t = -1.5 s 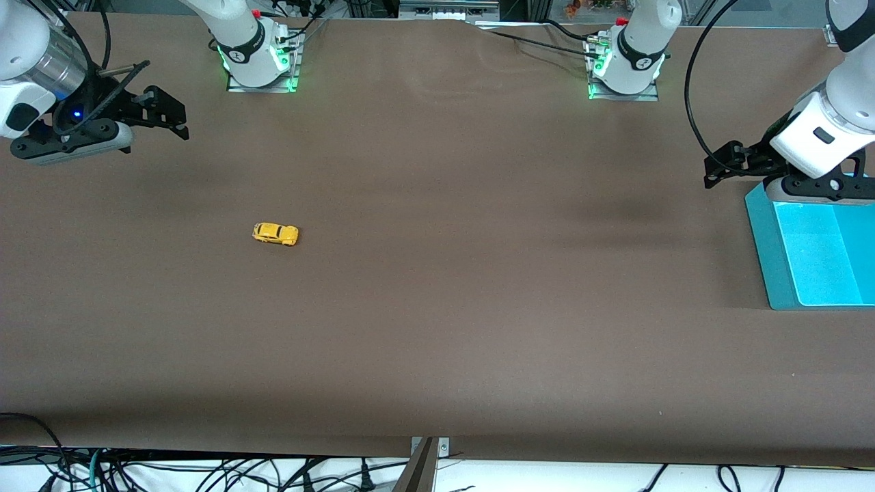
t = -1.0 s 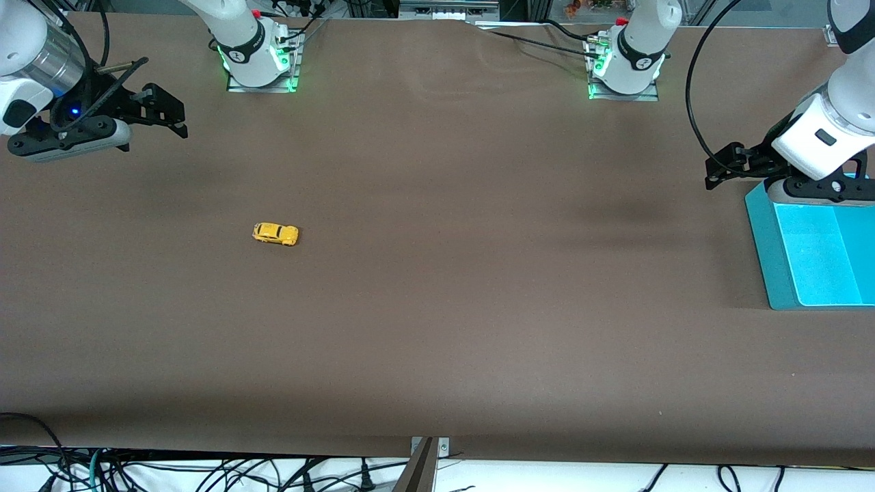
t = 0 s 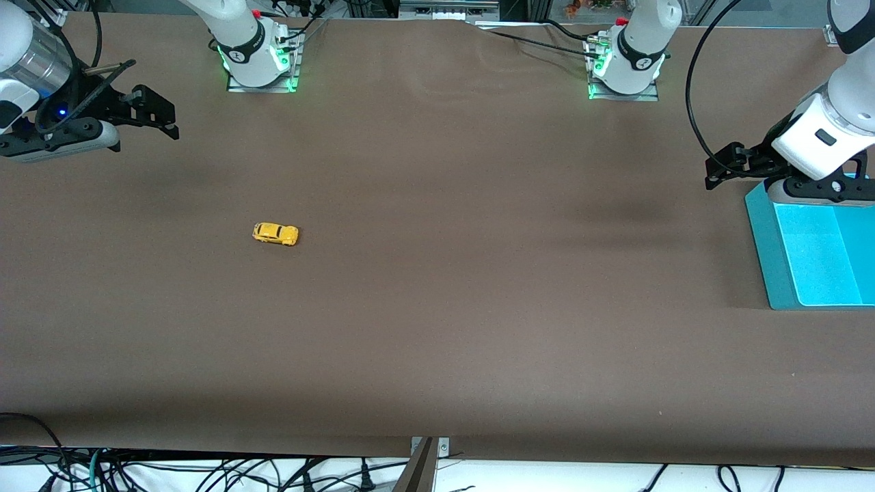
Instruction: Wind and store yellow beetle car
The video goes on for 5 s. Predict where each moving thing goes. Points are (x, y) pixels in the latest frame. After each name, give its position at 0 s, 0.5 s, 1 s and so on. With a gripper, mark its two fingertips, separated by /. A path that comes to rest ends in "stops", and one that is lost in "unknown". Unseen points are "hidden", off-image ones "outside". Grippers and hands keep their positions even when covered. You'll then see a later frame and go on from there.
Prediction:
robot's right gripper: (120, 146)/(174, 134) (121, 146)/(174, 134) (121, 146)/(174, 134) (121, 146)/(174, 135) (123, 147)/(176, 136) (123, 147)/(176, 136) (123, 148)/(177, 136) (163, 184)/(210, 167) (215, 233)/(243, 200) (261, 247)/(273, 212) (271, 246)/(278, 213)

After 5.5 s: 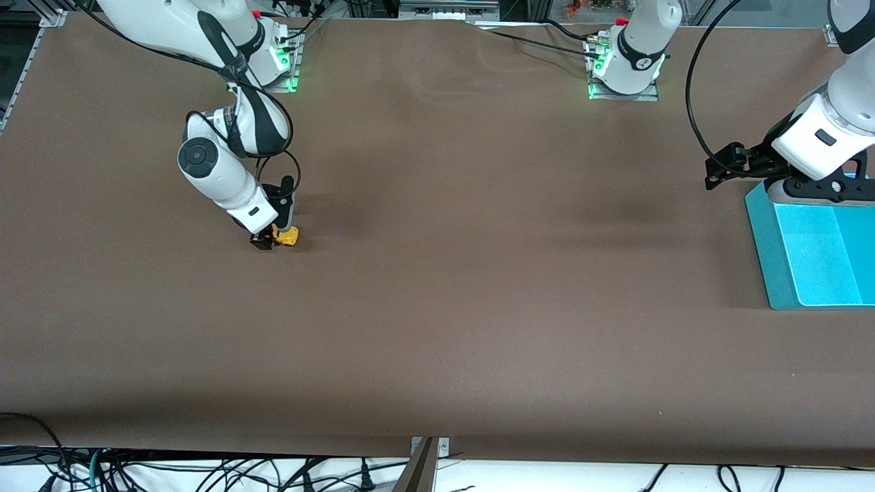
yellow beetle toy car: (276, 234) (276, 231) (276, 231) (271, 231) (249, 231) (228, 232) (208, 232) (202, 231) (246, 226) (344, 216) (451, 207)
robot's right gripper: (275, 244)/(280, 215) (277, 238)/(279, 223) (277, 238)/(279, 223) (274, 239)/(275, 224) (256, 241)/(256, 226) (229, 242)/(229, 227) (207, 240)/(207, 225) (199, 239)/(199, 223) (206, 253)/(208, 217) (185, 260)/(196, 220) (158, 229)/(188, 189)

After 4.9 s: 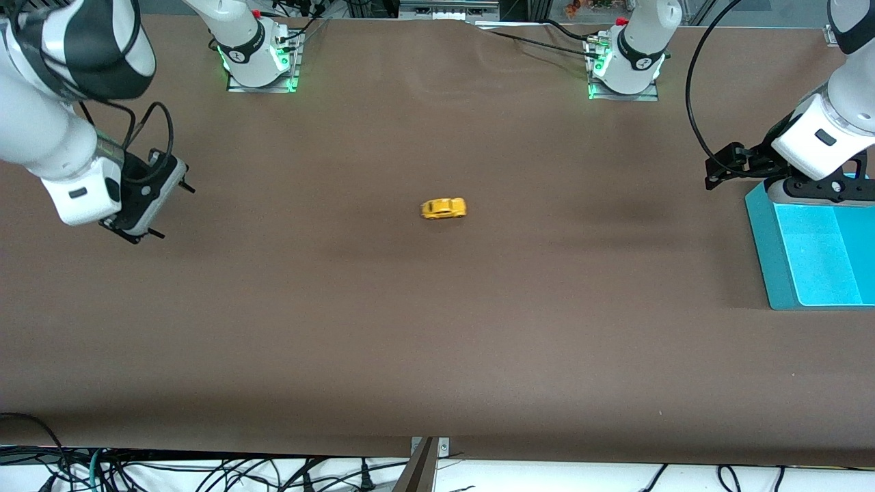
yellow beetle toy car: (443, 208) (509, 202) (516, 202) (522, 201) (529, 201) (529, 201) (529, 201) (529, 201) (529, 201) (529, 202) (532, 207)
robot's left gripper: (709, 184)/(763, 186) (709, 184)/(763, 186) (706, 177)/(759, 180) (678, 148)/(726, 167) (632, 147)/(673, 173) (606, 165)/(633, 198) (550, 161)/(566, 194) (534, 179)/(545, 211) (526, 184)/(535, 216) (524, 190)/(531, 214) (527, 199)/(532, 215)
robot's right gripper: (160, 234)/(189, 192) (131, 211)/(173, 175) (115, 163)/(169, 145) (103, 141)/(159, 131) (94, 138)/(151, 129) (76, 139)/(135, 132) stops

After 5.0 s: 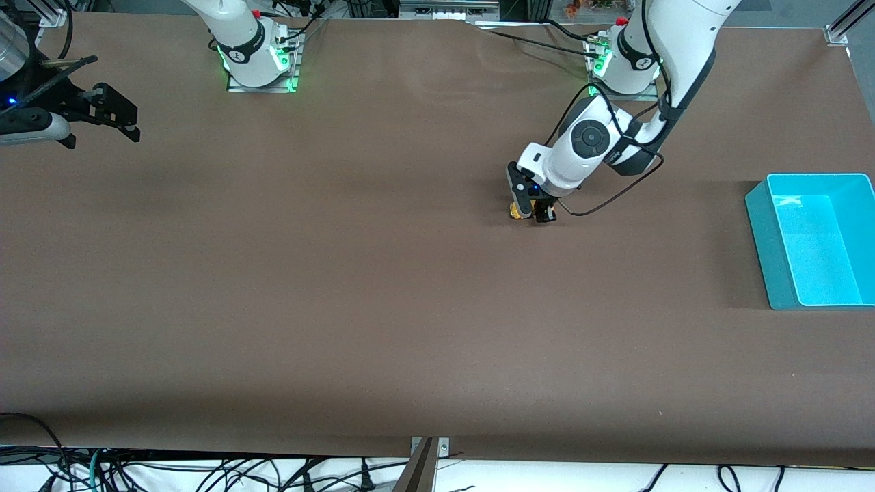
yellow beetle toy car: (532, 208) (588, 220) (663, 231) (731, 232) (784, 227) (833, 223) (818, 230) (807, 231) stops
robot's left gripper: (528, 200)/(533, 216) (579, 205)/(585, 224) (656, 220)/(662, 241) (762, 214)/(765, 236) (836, 205)/(838, 227) (835, 215)/(835, 234) (818, 223)/(819, 241) (809, 222)/(809, 242) (819, 216)/(819, 251) (844, 203)/(846, 243) (828, 200)/(831, 245)

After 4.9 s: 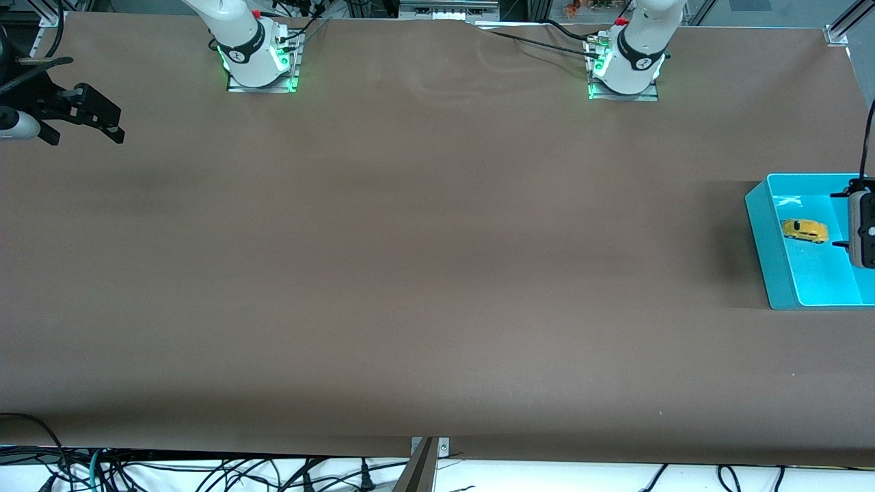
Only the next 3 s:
robot's left gripper: (836, 197)/(838, 241) (796, 206)/(807, 250) (743, 199)/(767, 242) (697, 191)/(740, 222) (698, 188)/(750, 201) (711, 175)/(762, 182) (713, 176)/(764, 183)

